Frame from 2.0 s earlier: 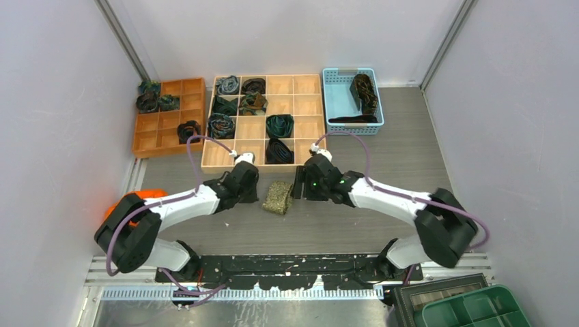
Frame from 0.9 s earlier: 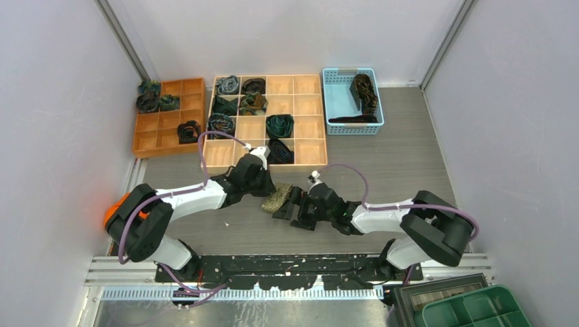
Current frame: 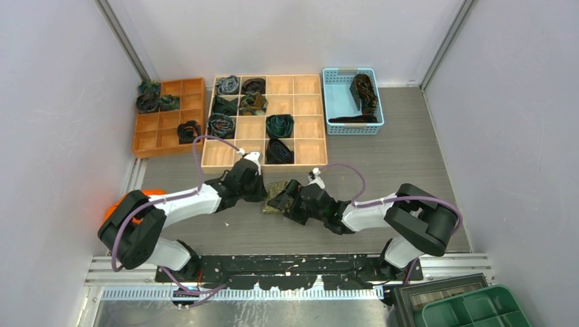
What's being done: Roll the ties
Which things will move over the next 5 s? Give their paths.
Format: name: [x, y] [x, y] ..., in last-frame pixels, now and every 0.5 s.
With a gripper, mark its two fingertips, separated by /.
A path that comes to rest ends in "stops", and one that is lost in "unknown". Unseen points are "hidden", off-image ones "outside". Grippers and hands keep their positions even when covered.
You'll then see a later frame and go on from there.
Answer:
olive patterned rolled tie: [278, 197] [276, 194] [276, 192] [277, 191] [279, 191] [279, 191] [279, 190] [278, 188] [276, 184] stops
robot's right gripper: [270, 203]/[285, 213] [275, 199]/[290, 210] [272, 190]/[286, 202] [273, 191]/[286, 203] [278, 203]/[294, 216] [270, 195]/[283, 210] [277, 197]/[288, 212] [277, 188]/[288, 203] [277, 183]/[289, 198] [276, 181]/[286, 193] [279, 187]/[284, 191]

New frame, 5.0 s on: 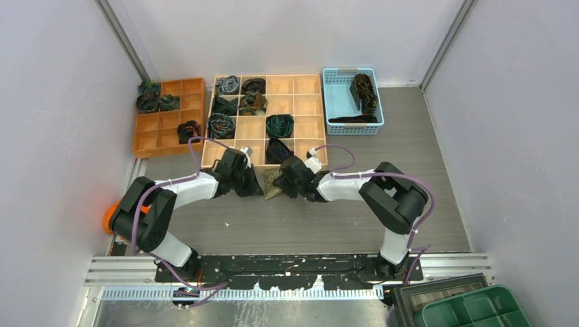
olive patterned rolled tie: [274, 183] [285, 198] [286, 195] [267, 151] [253, 127] [250, 124] [254, 126] [256, 131] stops
robot's left gripper: [261, 192]/[261, 192] [256, 189]/[256, 189] [232, 185]/[232, 185] [200, 165]/[200, 165] [195, 168]/[195, 168] [200, 169]/[200, 169] [201, 169]/[201, 169] [206, 172]/[206, 172] [208, 173]/[208, 173] [208, 173]/[208, 173] [213, 175]/[213, 175]
robot's right gripper: [279, 187]/[284, 191] [279, 194]/[285, 196] [292, 195]/[299, 195] [262, 147]/[269, 148] [242, 122]/[248, 122] [240, 117]/[246, 117] [255, 131]/[261, 131] [258, 138]/[264, 136] [251, 141]/[266, 135] [250, 134]/[272, 125] [279, 121]/[306, 116]

